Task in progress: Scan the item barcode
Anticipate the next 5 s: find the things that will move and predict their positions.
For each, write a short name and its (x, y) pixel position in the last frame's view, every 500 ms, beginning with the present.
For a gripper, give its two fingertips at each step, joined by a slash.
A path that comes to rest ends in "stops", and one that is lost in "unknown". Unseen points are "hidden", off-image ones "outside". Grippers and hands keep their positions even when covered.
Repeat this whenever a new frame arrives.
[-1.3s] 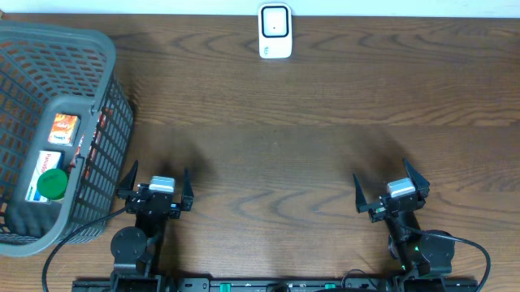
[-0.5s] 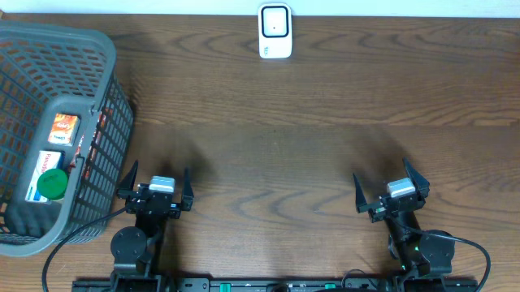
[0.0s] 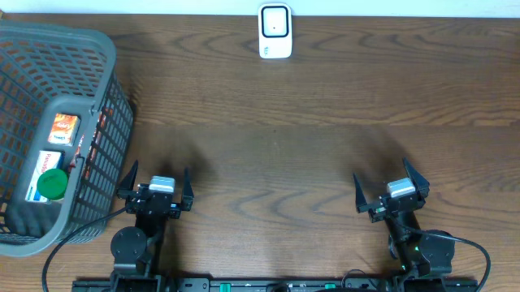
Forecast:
robot's left gripper: (140, 162)/(185, 169) (140, 162)/(185, 169) (162, 163)/(204, 178) (170, 153)/(212, 174) (196, 127)/(229, 154) (44, 93)/(101, 73) outside/(20, 112) (23, 193)/(48, 153) (39, 197)/(61, 160) (47, 201)/(66, 163) (59, 198)/(74, 169)

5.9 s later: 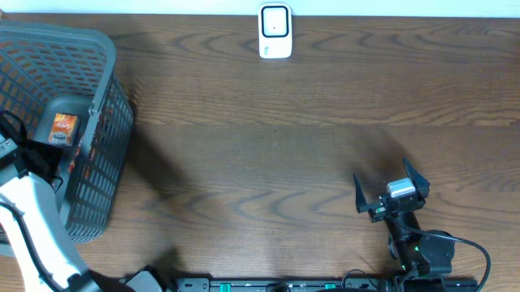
white jar with green lid: hidden (32, 118) (109, 107) (191, 121) (233, 139) (220, 150) stops
robot's left gripper: (32, 182)/(44, 156) (29, 141)/(42, 115) (107, 106)/(122, 92) (209, 118)/(231, 108) (223, 143)/(244, 129) (217, 159)/(232, 134) (208, 140)/(237, 112) (32, 100)/(81, 64) outside/(33, 105) (52, 154)/(90, 133) (61, 162)/(98, 144)

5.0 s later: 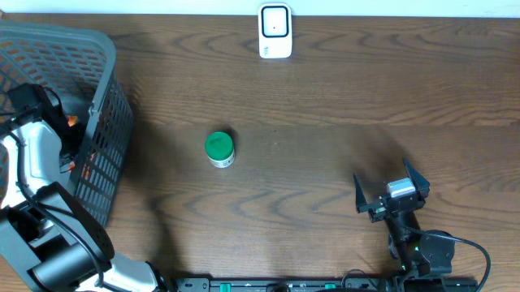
red candy bar: (89, 143) (85, 141) (82, 140) (83, 127) (86, 91) (239, 137) (306, 162) (314, 171) stops
robot's left gripper: (61, 162)/(98, 144) (65, 161)/(102, 145) (83, 146)/(90, 143) (76, 145)/(78, 143) (114, 110)/(116, 109) (292, 147)/(295, 148) (297, 171)/(312, 165) (293, 146)/(318, 143) (64, 116)/(113, 86) outside/(23, 92) (23, 127)/(66, 115)

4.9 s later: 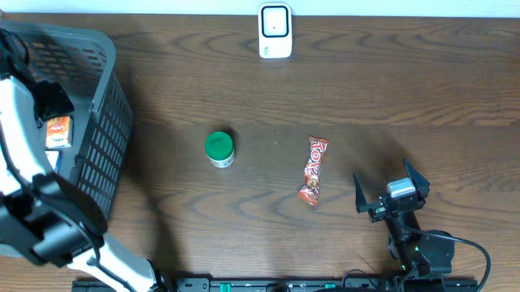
small orange packet: (58, 132) (58, 132) (58, 132) (64, 129) (50, 114) (100, 91) (264, 129) (291, 148) hidden hidden (267, 136)
robot's left gripper: (15, 127)/(59, 111) (40, 130)/(80, 122) (47, 137)/(84, 127) (64, 132)/(81, 127) (44, 120)/(57, 114) (117, 84)/(133, 80) (278, 138)/(292, 144) (287, 136)/(301, 138) (263, 143)/(276, 125) (266, 136)/(293, 119) (125, 65)/(181, 53)

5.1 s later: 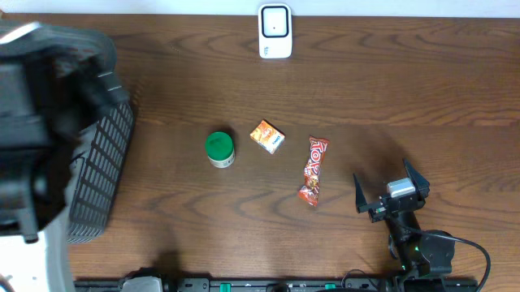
white and blue Panadol box: hidden (44, 176) (44, 176) (44, 176) (44, 176) (44, 176) (44, 176) (49, 168) (56, 166) (56, 155) (55, 141)
robot's left gripper: (44, 103)/(98, 74) outside/(41, 121) (5, 149)/(58, 134) (20, 160)/(69, 151) (32, 182)/(73, 170) (30, 176)/(72, 171) (31, 173)/(71, 170) (45, 163)/(82, 158) (55, 161)/(77, 158) (62, 155)/(78, 152) (46, 118)/(66, 116)

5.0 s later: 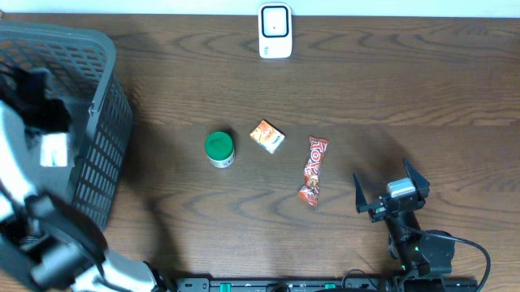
white and blue Panadol box: (55, 141) (86, 92) (214, 116) (315, 149) (312, 161) (305, 154) stops
robot's left gripper: (46, 118)/(66, 116) (64, 67)/(93, 76) (252, 95)/(262, 116) (324, 142)/(332, 156) (317, 139)/(331, 150) (296, 128)/(331, 118) (258, 124)/(299, 132) (204, 111)/(253, 124) (185, 118)/(236, 131) (38, 63)/(121, 57) outside/(81, 30)
robot's right gripper: (356, 173)/(401, 159) (356, 173)/(401, 159) (356, 173)/(401, 159) (356, 173)/(401, 159) (356, 173)/(401, 159) (356, 173)/(401, 159) (356, 173)/(401, 159) (350, 174)/(381, 165) (334, 188)/(341, 182) (330, 196)/(336, 187) (339, 189)/(354, 195)

